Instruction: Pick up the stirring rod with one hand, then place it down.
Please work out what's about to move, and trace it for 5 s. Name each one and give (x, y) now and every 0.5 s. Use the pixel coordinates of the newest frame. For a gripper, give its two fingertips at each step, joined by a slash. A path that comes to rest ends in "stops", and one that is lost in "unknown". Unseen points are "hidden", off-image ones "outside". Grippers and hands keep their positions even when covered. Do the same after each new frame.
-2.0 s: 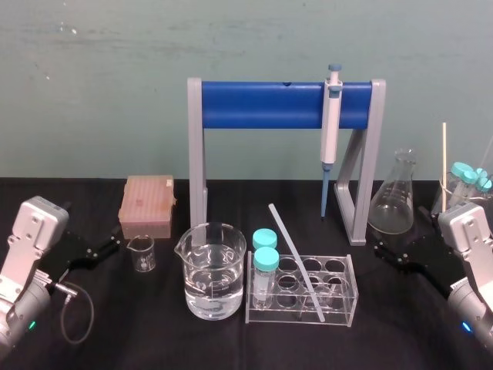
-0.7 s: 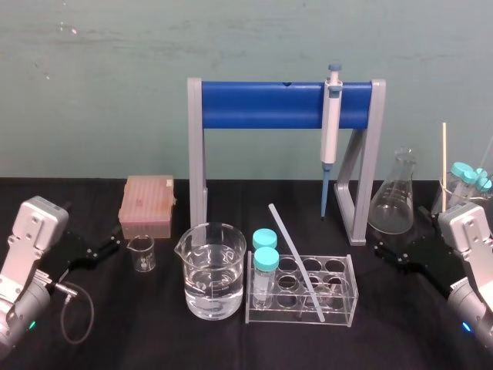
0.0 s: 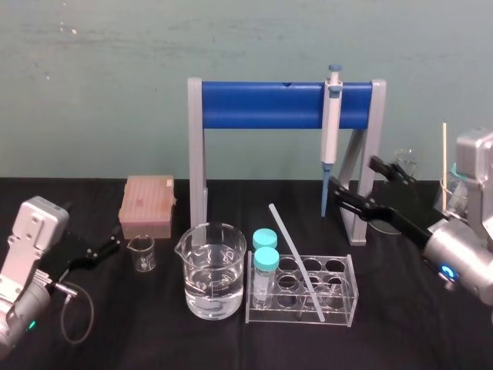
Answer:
white plastic stirring rod: (297, 262) (297, 262) (297, 262) (297, 262) (297, 262) (297, 262) (299, 261) (303, 258) (303, 233) (319, 177) (337, 139)
robot's right gripper: (329, 177)/(367, 159) (259, 189)/(292, 164) (251, 222)/(282, 197) (255, 231)/(287, 206) (253, 227)/(285, 202) (255, 225)/(282, 204) (262, 219)/(275, 209) (270, 214)/(273, 212) (272, 189)/(275, 187) (299, 120)/(302, 117) (322, 80)/(325, 77)

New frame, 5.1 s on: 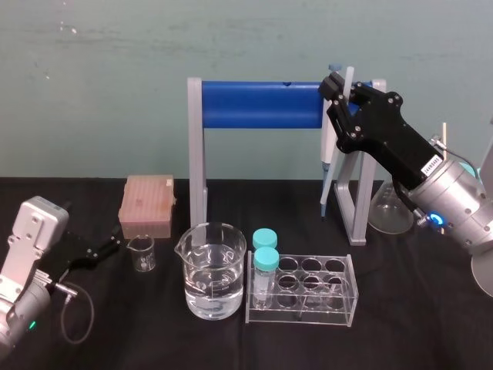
white plastic stirring rod: (339, 136) (340, 141) (339, 144) (339, 147) (338, 150) (338, 153) (337, 157) (335, 161) (333, 170) (327, 198) (319, 220)
robot's right gripper: (322, 79)/(326, 77) (323, 85)/(327, 83) (322, 89)/(326, 86) (322, 91)/(326, 89) (322, 95)/(325, 92) (320, 98)/(324, 95) (318, 98)/(322, 95) (318, 100)/(321, 97) (313, 118)/(316, 115) (306, 153)/(309, 150) (296, 175)/(298, 172)

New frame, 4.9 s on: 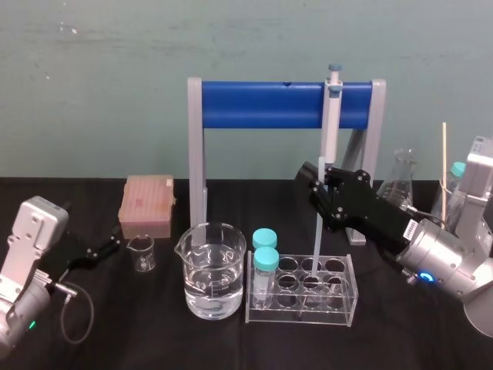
white plastic stirring rod: (320, 217) (314, 230) (310, 242) (309, 247) (309, 248) (308, 251) (304, 256) (302, 260) stops
robot's right gripper: (298, 170)/(300, 167) (291, 184)/(293, 181) (286, 201)/(288, 198) (284, 205)/(286, 203) (283, 207)/(286, 204) (275, 210)/(288, 196) (274, 209)/(300, 183) (358, 183)/(400, 174) (373, 208)/(416, 202) stops

